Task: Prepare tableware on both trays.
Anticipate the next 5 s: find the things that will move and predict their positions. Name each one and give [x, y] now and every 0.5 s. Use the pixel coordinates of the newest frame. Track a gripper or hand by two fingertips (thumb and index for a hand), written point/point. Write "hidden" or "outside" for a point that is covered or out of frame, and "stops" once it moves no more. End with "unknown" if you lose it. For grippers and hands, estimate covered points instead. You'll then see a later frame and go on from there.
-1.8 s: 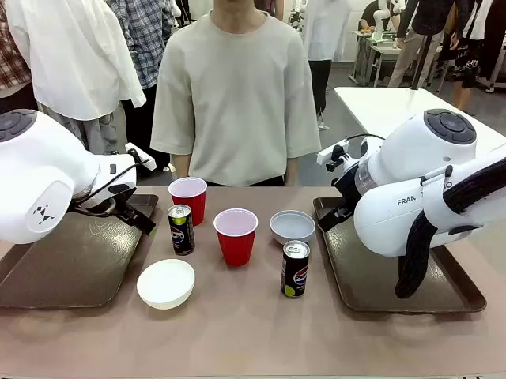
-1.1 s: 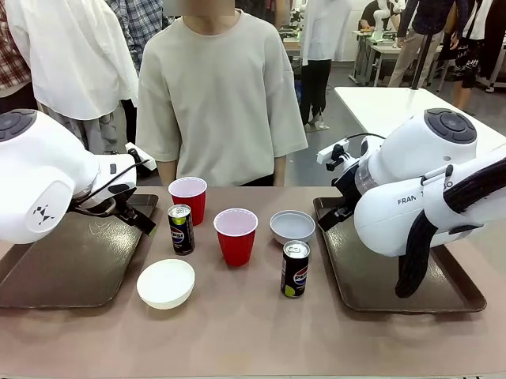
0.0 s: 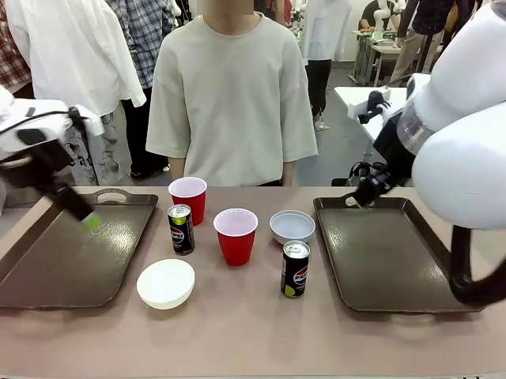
black Pepsi can: [181, 230] [181, 230] [181, 230] [181, 230] [181, 230] [181, 230] [181, 230] [181, 230] [181, 230] [157, 219] [102, 206]
hand on the left: outside outside outside outside outside outside [189, 167]/[183, 173] [192, 190]/[179, 202] [194, 211]/[178, 227] [170, 207]/[155, 219] [115, 196]/[94, 204]
robot's left gripper: [92, 226]/[68, 208] [77, 233]/[55, 215] [89, 199]/[90, 206] [80, 165]/[90, 199] [66, 153]/[71, 187] stops
robot's right gripper: [400, 185]/[363, 206] [400, 190]/[364, 211] [367, 180]/[346, 174] [390, 173]/[379, 153] [408, 183]/[398, 162] [412, 187]/[401, 168] [412, 187]/[401, 167] [408, 192]/[392, 175] [362, 192]/[327, 191] [346, 201]/[311, 206] [336, 203]/[301, 204]

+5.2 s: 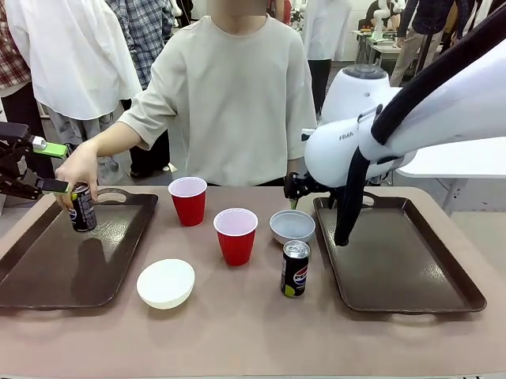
black Pepsi can: [295, 269] [295, 269] [295, 269] [295, 269] [295, 269] [293, 257] [290, 237] [288, 217] [252, 96] [252, 84] [339, 171]
grey bowl: [293, 227] [293, 227] [290, 227] [296, 215] [303, 202] [320, 203] [346, 214] [371, 225] [393, 226] [398, 224] [410, 235]
hand on the left: [96, 200]/[71, 208] [102, 208]/[69, 216] [130, 177]/[118, 175] outside outside outside outside outside outside outside outside
hand on the right: outside outside outside outside [260, 171]/[263, 178] [265, 177]/[269, 187] [273, 187]/[279, 202] [281, 197]/[289, 217] [263, 93]/[238, 99] [263, 78]/[238, 84] [334, 164]/[347, 164]
robot's right gripper: [328, 206]/[294, 206] [323, 218]/[297, 218] [310, 224]/[302, 224] [309, 225]/[307, 225] [313, 215]/[312, 215] [347, 177]/[345, 177] [354, 179]/[352, 179] [395, 212]/[393, 212] [430, 222]/[428, 222] [431, 220]/[429, 220] [432, 231]/[429, 231]

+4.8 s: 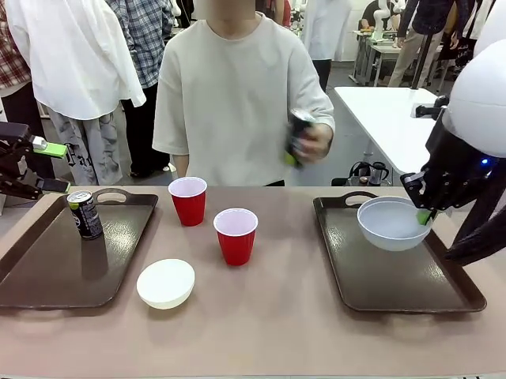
black Pepsi can: [297, 139] [401, 219] [401, 220] hidden hidden [401, 220] stops
grey bowl: [395, 223] [434, 253] [417, 238] [384, 232] [371, 234] [371, 244] [370, 249] stops
red plastic cup: [188, 201] [188, 201] [188, 201] [188, 201] [188, 201] [188, 201] [189, 201] [190, 201] [193, 195] [222, 93] [232, 61]
hand on the left: outside outside outside outside outside outside outside outside [207, 188]/[185, 208] [210, 101]/[242, 102] [211, 70]/[256, 71]
hand on the right: [295, 126]/[300, 133] [393, 220]/[417, 210] [391, 202]/[405, 191] outside outside outside outside outside outside outside outside
robot's right gripper: [427, 221]/[424, 221] [470, 247]/[467, 248] [449, 236]/[447, 236] [398, 236]/[396, 236] [395, 229]/[393, 229] [399, 249]/[386, 247] [413, 249]/[377, 242] [447, 248]/[403, 244] [392, 211]/[364, 178] [387, 178]/[371, 133] [386, 183]/[367, 140]

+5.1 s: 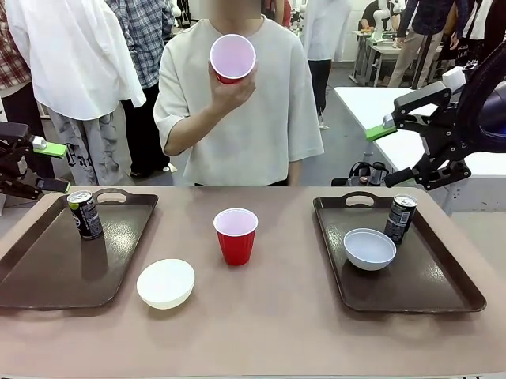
red plastic cup: [232, 59] [230, 83] [183, 147] [120, 214] [116, 219] [116, 219] [116, 219] [116, 219] hidden hidden hidden
hand on the left: [211, 67]/[256, 69] [218, 78]/[233, 81] [190, 139]/[167, 146] [144, 204]/[108, 203] [148, 194]/[122, 189] outside outside outside outside outside outside
hand on the right: outside outside outside outside outside outside outside outside outside [262, 197]/[278, 210] [236, 217]/[255, 241]
robot's left gripper: [66, 155]/[69, 188] [103, 192]/[90, 208] [121, 226]/[101, 227] [59, 245]/[44, 242] [24, 247]/[10, 244] [69, 235]/[49, 226] [140, 264]/[118, 244] [164, 273]/[142, 252] [160, 278]/[138, 256] [150, 290]/[141, 281] [154, 282]/[145, 275]

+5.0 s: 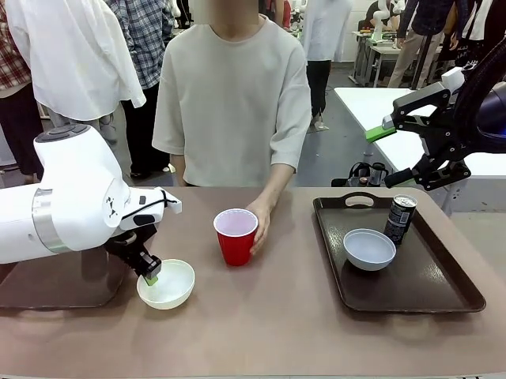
red plastic cup: [236, 236] [241, 207] [235, 118] [274, 121] [353, 183] [360, 206] stops
white bowl: [166, 283] [168, 281] [156, 252] [140, 232] [115, 224] [84, 231] [73, 246] [83, 253] [85, 258] stops
hand on the right: [236, 217]/[255, 241] [238, 194]/[256, 219] [250, 120]/[225, 132] [279, 117]/[271, 131] [337, 171]/[365, 178] [334, 200]/[368, 188] outside outside outside outside outside
robot's left gripper: [154, 282]/[145, 275] [153, 271]/[152, 271] [147, 249]/[145, 249] [114, 210]/[113, 209] [93, 216]/[92, 216] [64, 225]/[62, 225] [55, 241]/[53, 241] [66, 249]/[65, 249] [76, 254]/[62, 252] [93, 233]/[66, 228] [125, 211]/[100, 220]

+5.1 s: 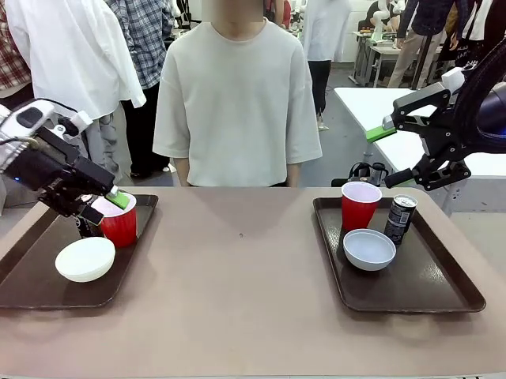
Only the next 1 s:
robot's left gripper: [125, 205]/[102, 219] [101, 157]/[93, 192] [89, 151]/[86, 188]

